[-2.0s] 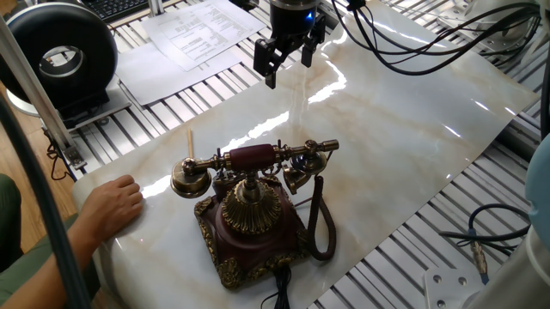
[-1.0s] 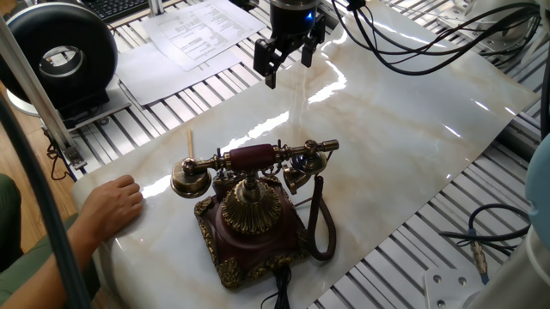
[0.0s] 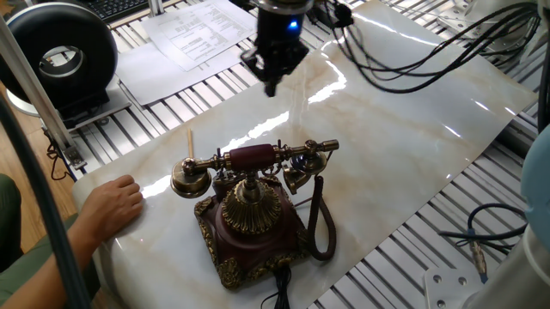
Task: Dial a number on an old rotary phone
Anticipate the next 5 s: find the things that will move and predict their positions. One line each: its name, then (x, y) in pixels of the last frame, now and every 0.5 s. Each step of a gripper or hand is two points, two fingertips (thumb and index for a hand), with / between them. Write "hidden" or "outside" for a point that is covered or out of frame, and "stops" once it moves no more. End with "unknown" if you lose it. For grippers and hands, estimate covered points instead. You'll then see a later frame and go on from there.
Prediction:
thin wooden stick: (191, 146) (191, 146) (191, 146) (191, 144) (196, 137) (217, 117) (219, 120) (220, 124) (218, 123) (218, 129) (218, 128)
hand on the right: (120, 182)/(133, 179) (122, 180)/(135, 176) (179, 157)/(192, 152) (189, 153)/(199, 148) (194, 148)/(203, 144) (216, 134)/(223, 130) (217, 131)/(229, 127) (155, 164)/(170, 156) (158, 235)/(175, 230) (163, 238)/(180, 235) (163, 238)/(180, 235)
gripper: (263, 94)/(264, 94) (234, 99)/(234, 99) (228, 102)/(229, 102) (229, 100)/(238, 98) (216, 98)/(231, 95) (204, 110)/(216, 107) (209, 113)/(209, 113) (208, 115)/(208, 115) (204, 111)/(205, 110) (203, 115)/(204, 115) (207, 113)/(208, 113)

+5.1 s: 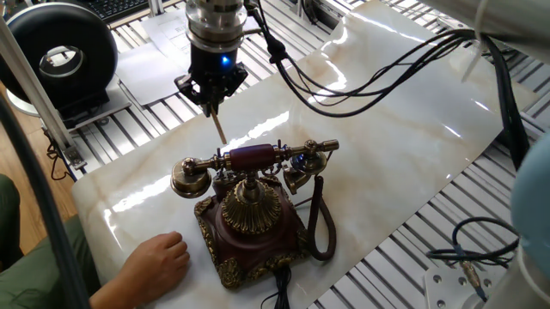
thin wooden stick: (218, 128) (214, 132) (218, 139) (223, 144) (225, 148) (226, 150) (226, 154) (228, 148) (230, 144) (230, 146) (226, 149)
gripper: (205, 113)/(206, 113) (201, 121)/(202, 121) (209, 130)/(209, 130) (214, 134)/(215, 134) (215, 138)/(216, 138) (217, 140)/(217, 140) (217, 143)/(217, 143) (216, 137)/(217, 137) (218, 133)/(219, 133) (218, 137)/(219, 137) (215, 139)/(216, 139)

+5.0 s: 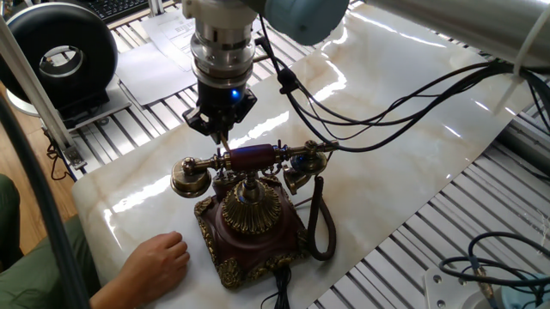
thin wooden stick: (226, 149) (225, 150) (225, 152) (225, 154) (222, 156) (214, 158) (212, 159) (214, 157) stops
hand on the right: (163, 238)/(180, 235) (163, 238)/(180, 235) (163, 238)/(180, 235) (163, 238)/(180, 235) (163, 238)/(180, 235) (163, 238)/(180, 235) (163, 238)/(180, 235) (174, 230)/(190, 225) stops
gripper: (215, 139)/(216, 139) (214, 140)/(215, 140) (215, 141)/(215, 141) (215, 144)/(216, 144) (214, 147)/(215, 147) (205, 148)/(205, 148) (200, 148)/(201, 147) (203, 145)/(204, 145) (207, 146)/(208, 146) stops

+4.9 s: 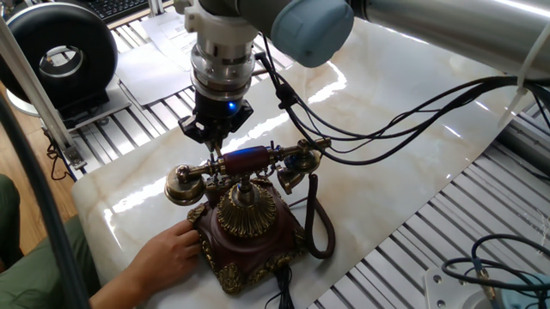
thin wooden stick: (218, 157) (215, 159) (214, 158) (212, 156) (211, 154) (208, 155) (206, 156) stops
hand on the left: outside outside outside outside outside outside outside (28, 268)/(33, 258) (28, 268)/(32, 259) (23, 268)/(26, 260) (17, 269)/(20, 263)
gripper: (211, 148)/(211, 147) (208, 151)/(209, 151) (207, 153)/(208, 153) (205, 154)/(206, 153) (200, 157)/(201, 156) (193, 159)/(194, 159) (192, 158)/(193, 158) (194, 156)/(194, 156) (196, 152)/(197, 152) (193, 152)/(194, 152) (198, 149)/(199, 149)

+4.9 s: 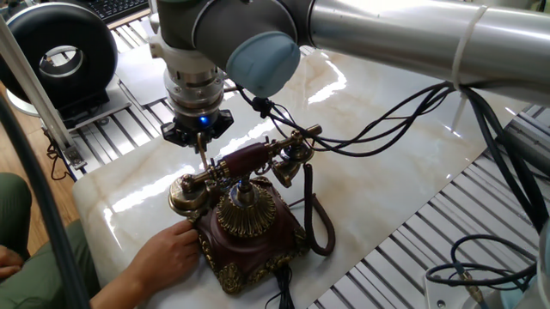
thin wooden stick: (203, 154) (202, 154) (202, 153) (204, 151) (212, 144) (235, 136) (255, 131) (253, 133) (252, 145) stops
antique red and brass rotary phone: (247, 215) (247, 215) (247, 215) (247, 215) (247, 215) (247, 215) (247, 215) (247, 215) (246, 223) (249, 233) (251, 242)
hand on the right: (176, 228)/(192, 223) (176, 228)/(192, 223) (176, 228)/(192, 223) (176, 228)/(192, 224) (176, 228)/(192, 224) (180, 230)/(197, 225) (191, 226)/(212, 220) (224, 195)/(266, 190) (222, 201)/(265, 199) (228, 204)/(268, 210) (233, 208)/(272, 220)
gripper: (197, 149)/(198, 149) (200, 148)/(200, 147) (197, 148)/(198, 148) (196, 147)/(196, 147) (200, 140)/(200, 140) (224, 128)/(224, 127) (242, 122)/(242, 121) (235, 127)/(243, 122) (231, 128)/(242, 120) (244, 123)/(249, 119) (259, 123)/(262, 122)

